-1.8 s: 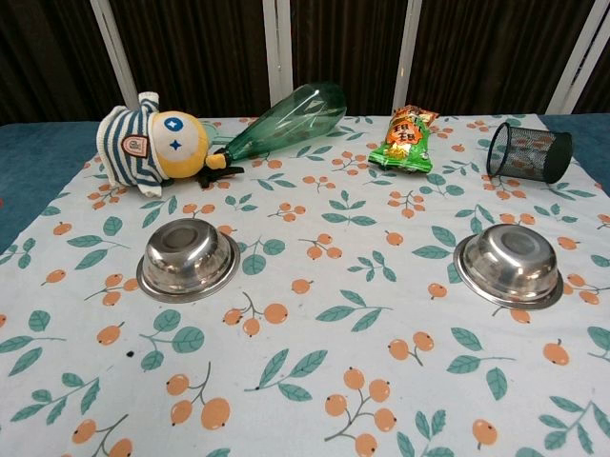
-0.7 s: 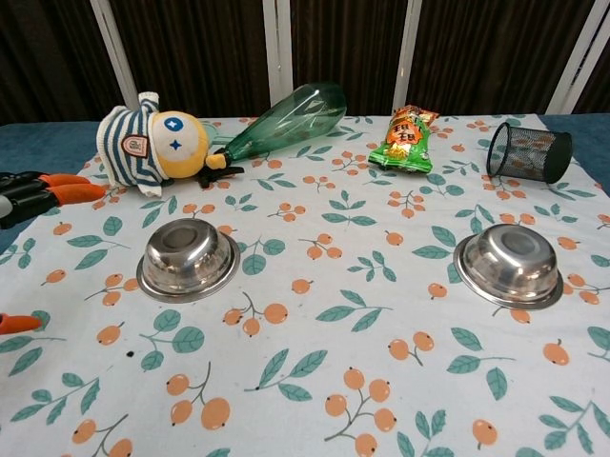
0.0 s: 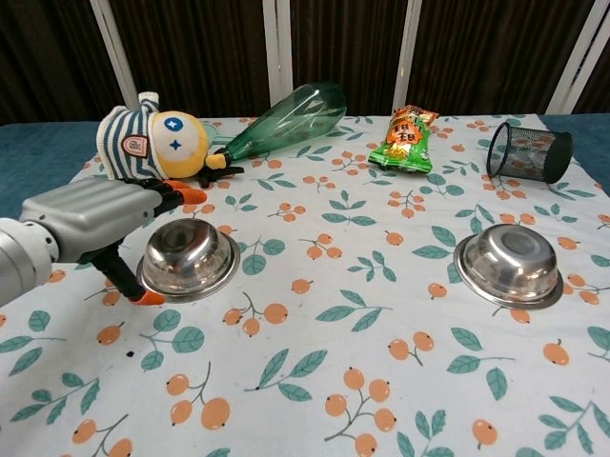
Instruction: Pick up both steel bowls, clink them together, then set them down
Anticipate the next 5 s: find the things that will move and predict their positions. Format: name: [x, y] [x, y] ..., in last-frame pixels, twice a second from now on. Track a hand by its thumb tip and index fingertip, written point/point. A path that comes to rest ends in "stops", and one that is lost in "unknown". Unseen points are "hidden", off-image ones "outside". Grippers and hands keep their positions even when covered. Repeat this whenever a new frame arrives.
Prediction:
steel bowl: [188, 261] [188, 261] [190, 262] [196, 250] [200, 226] [190, 229] [175, 253] [178, 262] [187, 263] [190, 264] [199, 257]
steel bowl: [508, 267] [508, 267] [508, 267] [508, 267] [508, 267] [508, 267] [508, 267] [508, 267] [508, 266] [513, 266] [521, 258]
left robot hand: [164, 300]/[207, 197] [184, 302]/[219, 206] [198, 304]/[226, 217] [199, 294]/[230, 211] [199, 274]/[236, 183] [185, 279]/[229, 188] [165, 303]/[215, 214] [167, 311]/[218, 222] [176, 313]/[227, 222] [180, 315]/[231, 224] [189, 308]/[239, 216]
right robot hand: outside outside outside outside outside [555, 275]/[483, 200] [529, 282]/[462, 210] [522, 289]/[457, 213] [518, 292]/[457, 225] [521, 295]/[464, 235] [529, 286]/[472, 227]

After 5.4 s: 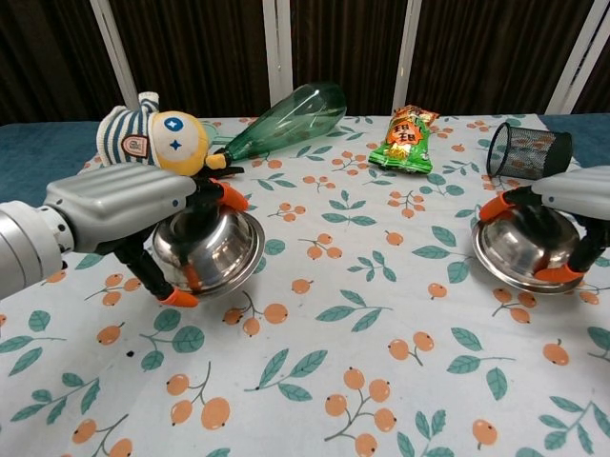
steel bowl: [207, 249] [222, 215] [217, 166] [227, 151] [278, 142] [313, 147] [328, 148] [339, 145] [341, 139] stops
steel bowl: [528, 248] [525, 204] [529, 153] [511, 144] [458, 157] [425, 141] [410, 133] [406, 131] [432, 131] [432, 137] [409, 131]
left robot hand: [197, 302]/[247, 207] [217, 270]/[257, 163] [219, 229]/[243, 98] [230, 220]/[252, 77] [282, 216]/[302, 63] [316, 226]/[337, 65] [337, 231]/[357, 65] [352, 235]/[372, 59] [344, 242]/[377, 40] [347, 239]/[380, 47] [356, 232]/[381, 45]
right robot hand: [535, 275]/[479, 216] [531, 227]/[481, 164] [537, 145]/[516, 102] [525, 109]/[521, 108] [475, 117]/[473, 131] [440, 93]/[441, 122] [420, 79]/[424, 116] [414, 75]/[418, 113] [446, 82]/[445, 114] [445, 85]/[447, 118] [422, 75]/[424, 112]

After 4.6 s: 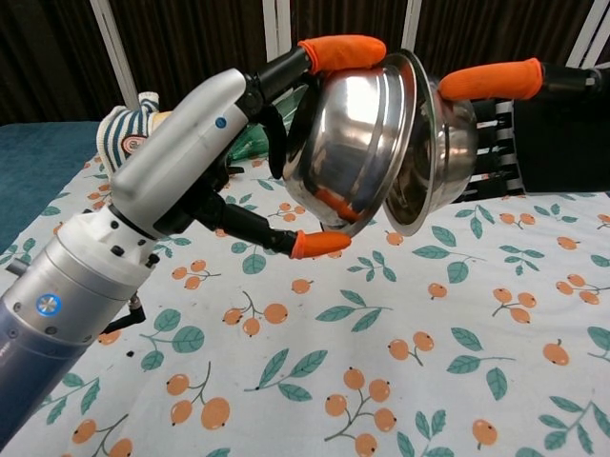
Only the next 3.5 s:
steel bowl: [350, 143] [345, 140] [351, 148] [307, 159] [275, 209] [279, 227] [267, 275] [272, 301]
steel bowl: [426, 143] [407, 129] [427, 129] [485, 175] [514, 173] [498, 247] [497, 269] [493, 301]
left robot hand: [351, 240]/[385, 49] [357, 232]/[381, 44] [355, 249]/[392, 46] [305, 241]/[345, 81] [271, 267]/[310, 158] [275, 281]/[314, 178] [260, 326]/[305, 210] [290, 291]/[302, 207]
right robot hand: [438, 89]/[440, 122] [421, 73]/[423, 111] [444, 77]/[442, 112] [496, 157]/[478, 119] [512, 205]/[478, 123] [504, 288]/[456, 205] [511, 306]/[442, 209] [496, 302]/[443, 212]

